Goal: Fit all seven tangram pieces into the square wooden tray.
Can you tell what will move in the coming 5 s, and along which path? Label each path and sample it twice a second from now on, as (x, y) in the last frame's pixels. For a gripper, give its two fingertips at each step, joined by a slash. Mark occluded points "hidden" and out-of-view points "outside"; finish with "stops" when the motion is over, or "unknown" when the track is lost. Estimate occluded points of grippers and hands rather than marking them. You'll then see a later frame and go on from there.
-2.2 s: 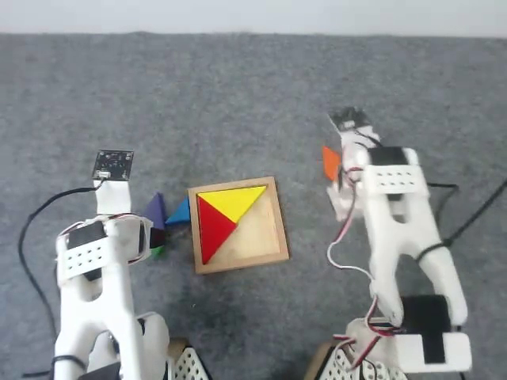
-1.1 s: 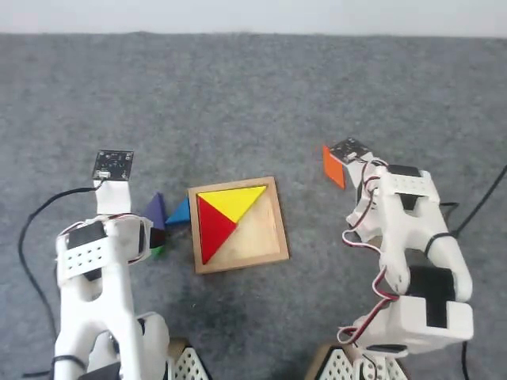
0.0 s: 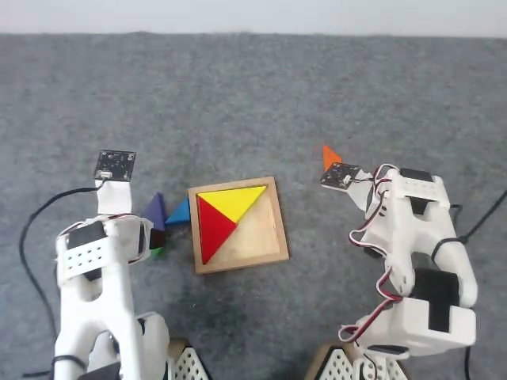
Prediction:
small tan triangle: hidden hidden hidden hidden (259, 222) (254, 230) (260, 231) (260, 231) hidden hidden (258, 234)
left gripper: (162, 240)/(127, 241) (162, 240)/(127, 241) (162, 240)/(127, 241) (162, 240)/(127, 241) (162, 240)/(127, 241) (162, 240)/(127, 241) (162, 240)/(127, 241) (162, 240)/(127, 241) (152, 240)/(126, 241) (135, 239)/(124, 240) (135, 239)/(124, 240)
right gripper: (372, 253)/(393, 226) (377, 250)/(394, 230) (366, 241)/(385, 225) (304, 230)/(323, 220) (247, 222)/(268, 215) (241, 232)/(262, 226) (238, 219)/(263, 212) (257, 223)/(275, 212) (262, 230)/(275, 219) (258, 239)/(268, 231) (250, 237)/(261, 232)

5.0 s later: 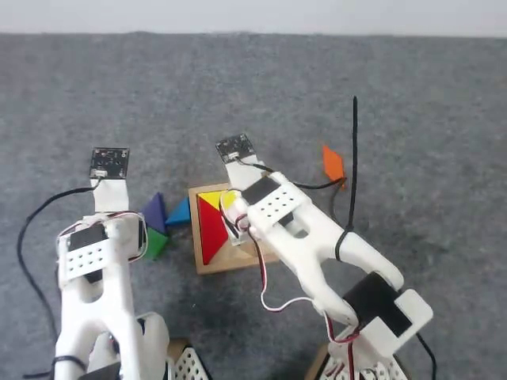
square wooden tray: (238, 225) (238, 225) (234, 226) (234, 226) (234, 225) (234, 225) (235, 221) (236, 215) (237, 209) stops
large red triangle: (212, 227) (212, 227) (209, 227) (209, 227) (209, 226) (209, 226) (211, 219) (213, 209) (216, 198) stops
large yellow triangle: (234, 201) (234, 201) (233, 202) (233, 202) hidden hidden hidden hidden (250, 187) (250, 187) hidden
small tan triangle: (258, 234) (250, 247) hidden hidden hidden hidden hidden hidden hidden hidden (217, 228)
right gripper: (250, 237)/(261, 232) (257, 245)/(267, 239) (234, 252)/(244, 246) (231, 246)/(240, 240) (231, 247)/(240, 240) (231, 248)/(239, 241) (230, 246)/(239, 239) (228, 244)/(237, 238) (226, 241)/(236, 236) (219, 236)/(228, 229) (227, 222)/(232, 212)

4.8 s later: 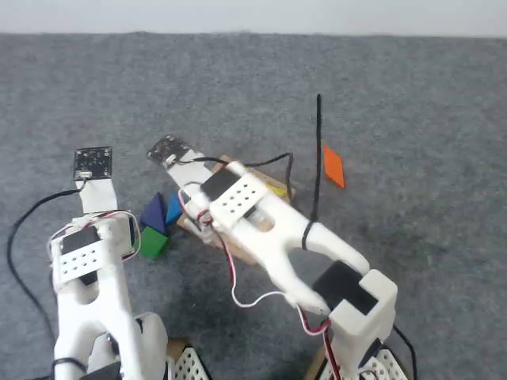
large yellow triangle: (250, 187) hidden (250, 187) (250, 187) (250, 189) (250, 192) hidden (246, 197) stops
small tan triangle: hidden (217, 228) (217, 228) (216, 227) (210, 227) (203, 226) (198, 225) stops
right gripper: (213, 232)/(222, 224) (229, 226)/(233, 217) (232, 234)/(234, 224) (228, 232)/(229, 222) (228, 240)/(230, 229) (223, 241)/(225, 231) (212, 233)/(214, 223) (221, 222)/(225, 212) (248, 219)/(254, 210) (260, 217)/(267, 209) (265, 209)/(271, 200)

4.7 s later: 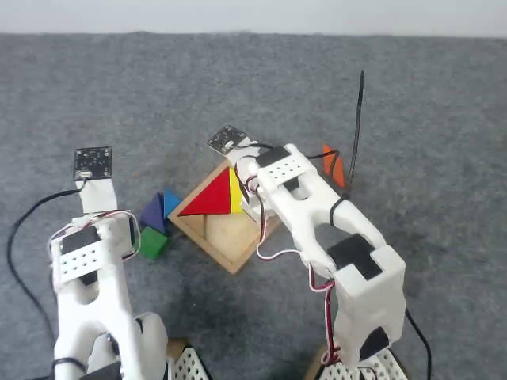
large yellow triangle: (246, 197) (242, 193) (241, 190) stops
purple triangle: (154, 214) (154, 214) (154, 214) (154, 214) (154, 214) (154, 215) (154, 217) (153, 222) (152, 227) (151, 232) (147, 230)
green square: (152, 243) (152, 243) (152, 243) (152, 243) (152, 243) (152, 243) (151, 243) (150, 246) (148, 251) (147, 256) (147, 257)
left gripper: (125, 238)/(115, 240) (125, 238)/(115, 240) (125, 238)/(115, 240) (124, 236)/(113, 237) (120, 223)/(106, 223) (145, 220)/(124, 215) (164, 219)/(138, 216) (168, 223)/(139, 224) (168, 228)/(136, 234) (169, 234)/(134, 244) (162, 233)/(135, 242)
right gripper: (260, 216)/(268, 208) (268, 204)/(274, 195) (272, 195)/(276, 185) (279, 192)/(283, 183) (305, 202)/(314, 194) (312, 225)/(322, 217) (313, 236)/(322, 228) stops

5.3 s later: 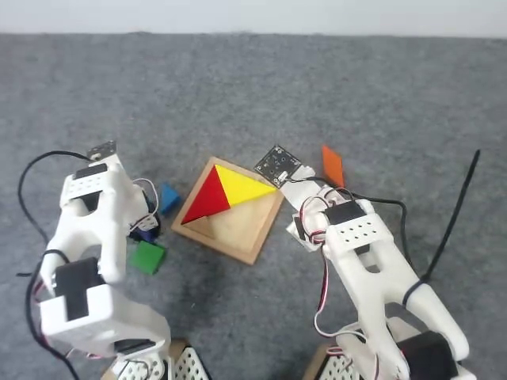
purple triangle: (144, 228) (138, 222) (136, 219) (135, 218) (133, 222) (133, 222) (132, 222) (131, 223) stops
left gripper: (158, 231)/(136, 239) (149, 232)/(129, 237) (141, 219)/(110, 228) (140, 207)/(103, 216) (145, 217)/(109, 219) (145, 219)/(112, 218) (143, 217)/(114, 216) (142, 216)/(115, 215) (146, 218)/(113, 223) (149, 219)/(111, 231) (147, 220)/(111, 233)

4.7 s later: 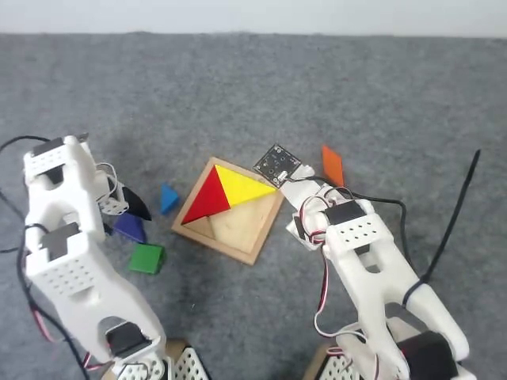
purple triangle: (131, 226) (130, 226) (127, 231) (144, 226) (178, 213) (208, 205) (224, 218) (240, 230) (241, 228) (239, 230) (243, 233)
green square: (147, 259) (146, 259) (142, 267) hidden hidden hidden hidden hidden (140, 272) stops
left gripper: (151, 219)/(110, 234) (145, 221)/(111, 232) (136, 223)/(114, 229) (152, 218)/(136, 220) (186, 207)/(170, 207) (217, 201)/(201, 199) (238, 216)/(218, 208) (257, 231)/(227, 218) (174, 206)/(141, 206) (103, 234)/(92, 239) (101, 239)/(90, 245)
right gripper: (310, 237)/(319, 230) (310, 237)/(319, 230) (310, 237)/(319, 230) (312, 238)/(321, 230) (314, 239)/(324, 231) (319, 238)/(328, 230) (327, 234)/(337, 227) (335, 230)/(345, 223) (324, 232)/(334, 225) (242, 226)/(250, 218) (233, 234)/(240, 225)

